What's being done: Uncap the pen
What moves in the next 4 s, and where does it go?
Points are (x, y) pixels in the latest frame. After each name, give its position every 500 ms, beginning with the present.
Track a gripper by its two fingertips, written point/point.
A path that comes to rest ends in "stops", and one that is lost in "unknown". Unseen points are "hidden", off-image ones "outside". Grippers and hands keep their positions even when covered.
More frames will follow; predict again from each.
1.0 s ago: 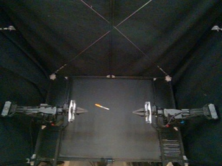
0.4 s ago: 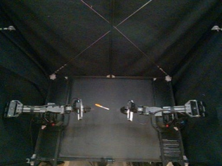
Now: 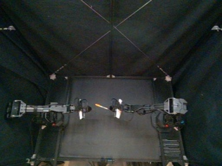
white pen with orange cap: (102, 107) (102, 107) (102, 107) (104, 108) (102, 110) (100, 111) (99, 113) stops
left gripper: (92, 108)/(92, 110) (93, 108)/(93, 109) (91, 105)/(91, 112) (92, 105)/(92, 112) (93, 107)/(93, 113) (95, 108)/(94, 114) (96, 110)/(95, 115) (96, 112)/(95, 114) (94, 112)/(94, 114)
right gripper: (110, 107)/(109, 110) (105, 105)/(104, 110) (105, 106)/(104, 110) (105, 107)/(104, 109) (104, 109)/(104, 111) (103, 111)/(103, 112) (102, 112)/(102, 114) (103, 112)/(103, 113) (104, 112)/(104, 113)

